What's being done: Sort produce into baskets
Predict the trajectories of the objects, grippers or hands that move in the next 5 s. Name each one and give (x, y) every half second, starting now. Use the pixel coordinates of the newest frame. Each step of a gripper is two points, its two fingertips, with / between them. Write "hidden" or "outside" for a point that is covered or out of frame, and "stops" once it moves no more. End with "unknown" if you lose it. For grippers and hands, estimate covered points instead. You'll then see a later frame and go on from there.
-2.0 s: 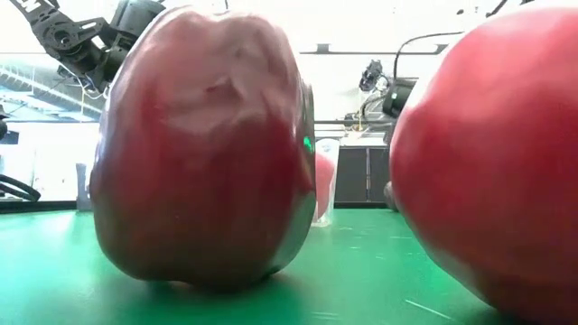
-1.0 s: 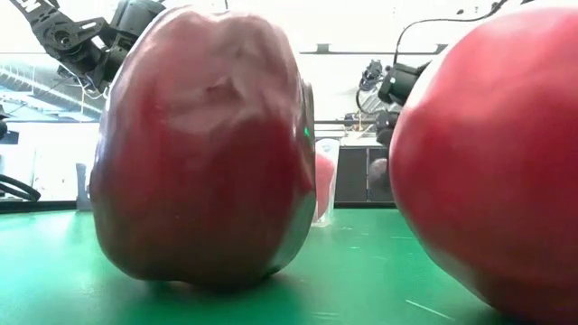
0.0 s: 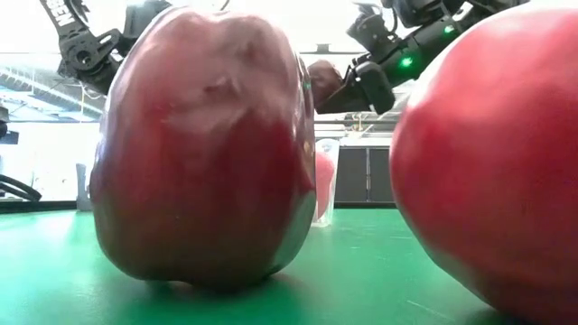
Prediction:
small brown round fruit: (322, 81) (316, 74) (314, 73) (313, 73) (313, 73) hidden hidden hidden hidden hidden hidden
robot's left gripper: (274, 100)/(278, 75) (301, 96)/(307, 73) (308, 92)/(321, 69) (309, 90)/(325, 67) (312, 83)/(322, 68) (275, 87)/(287, 79) (211, 102)/(222, 99) (167, 123)/(178, 120) (129, 151)/(144, 150) (139, 136)/(155, 134) (134, 137)/(153, 140)
robot's right gripper: (317, 110)/(320, 102) (311, 106)/(312, 98) (308, 99)/(314, 93) (307, 99)/(315, 95) (307, 99)/(315, 94) (339, 141)/(356, 135) (336, 141)/(349, 139) (340, 133)/(352, 129) (334, 129)/(347, 130) stops

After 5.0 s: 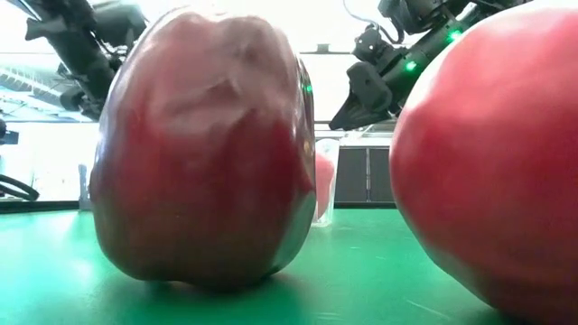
robot's left gripper: (134, 137)/(153, 140) (128, 155)/(155, 163) (147, 145)/(173, 150) (184, 123)/(204, 121) (236, 102)/(245, 91) (261, 87)/(272, 71) (260, 52)/(261, 30) (259, 48)/(257, 24) (259, 48)/(257, 24) (259, 48)/(257, 24) (249, 54)/(260, 42)
robot's right gripper: (331, 127)/(344, 128) (332, 129)/(344, 131) (331, 130)/(342, 132) (351, 102)/(359, 106) (436, 107)/(432, 123) (473, 119)/(471, 131) (534, 106)/(526, 128) outside/(575, 134) outside/(571, 135) (569, 133)/(569, 133) (456, 63)/(456, 63)

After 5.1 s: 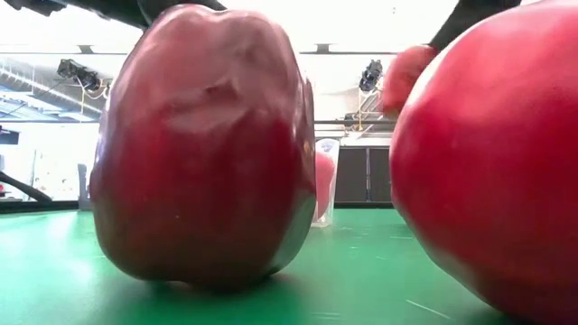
round red fruit: (415, 83) (312, 46) hidden hidden hidden hidden hidden hidden hidden hidden hidden
robot's left gripper: (241, 46)/(254, 35) (194, 22)/(199, 3) (222, 55)/(229, 41) (249, 64)/(256, 44) (223, 59)/(234, 52) (141, 99)/(166, 95) (127, 142)/(156, 146) (123, 153)/(154, 161) (168, 127)/(193, 126) (232, 51)/(233, 21) (238, 38)/outside
robot's right gripper: (428, 52)/(428, 53) (298, 42)/(298, 42) (271, 44)/(271, 45) (267, 23)/(267, 23) (272, 36)/(276, 41) (300, 80)/(307, 83) (300, 73)/(306, 77) (303, 73)/(308, 77) (398, 78)/(399, 88) (566, 36)/(556, 65) outside

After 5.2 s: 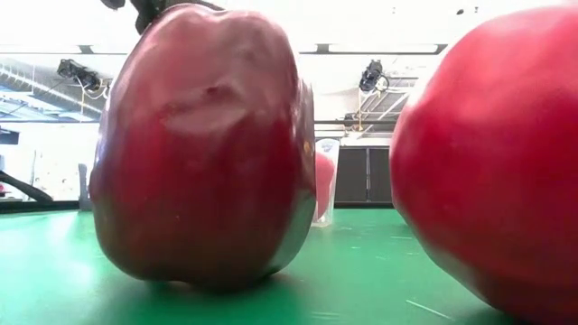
dark red apple: hidden hidden hidden hidden hidden hidden hidden hidden (307, 5) (288, 6) (263, 9)
robot's left gripper: (234, 18)/outside outside outside outside (193, 2)/outside (193, 8)/outside (194, 12)/outside (219, 12)/outside (258, 2)/outside (280, 21)/outside (284, 37)/outside
robot's right gripper: outside outside outside outside outside outside outside outside/(566, 64) outside (278, 9)/(276, 3) (269, 24)/(268, 11)

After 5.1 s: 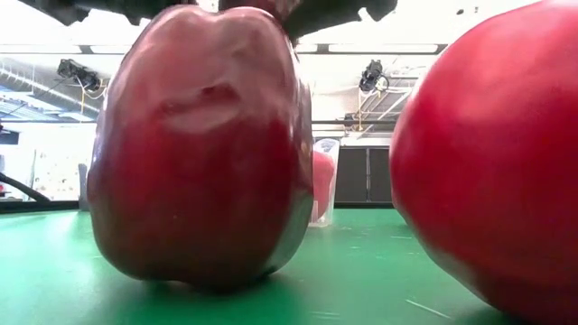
dark red apple: (258, 9) hidden hidden hidden hidden (126, 75) hidden hidden hidden hidden hidden
robot's left gripper: (275, 33)/outside (144, 50)/(133, 13) outside outside (74, 48)/(45, 21) (135, 80)/(151, 89) (147, 127)/(166, 134) (119, 165)/(140, 172) (122, 166)/(145, 173) (125, 151)/(147, 158) (133, 138)/(154, 144)
robot's right gripper: (278, 35)/(280, 16) (334, 56)/(345, 52) (328, 48)/(340, 52) (325, 52)/(338, 56) (325, 53)/(338, 57) (325, 50)/(339, 56) (326, 51)/(340, 56) (328, 53)/(341, 57) (328, 54)/(341, 58) stops

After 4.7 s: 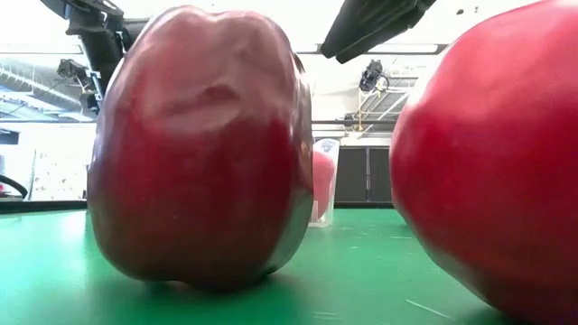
glossy dark red apple: (201, 151) (201, 151) (201, 151) (201, 151) (201, 151) (201, 151) (202, 152) (209, 130) (228, 0) (229, 20) (200, 77)
robot's left gripper: (129, 144)/(150, 150) (134, 139)/(155, 144) (152, 131)/(171, 131) (190, 75)/(193, 45) (195, 0)/outside (194, 16)/outside (193, 28)/outside (190, 41)/outside (225, 22)/outside (246, 41)/(238, 11) (197, 88)/(210, 88)
robot's right gripper: (325, 55)/(339, 62) (326, 55)/(339, 62) (324, 57)/(339, 65) (403, 118)/(393, 121) outside/(302, 31) outside/(249, 74) outside/(205, 113) (215, 73)/(217, 119) outside outside outside/(329, 7)

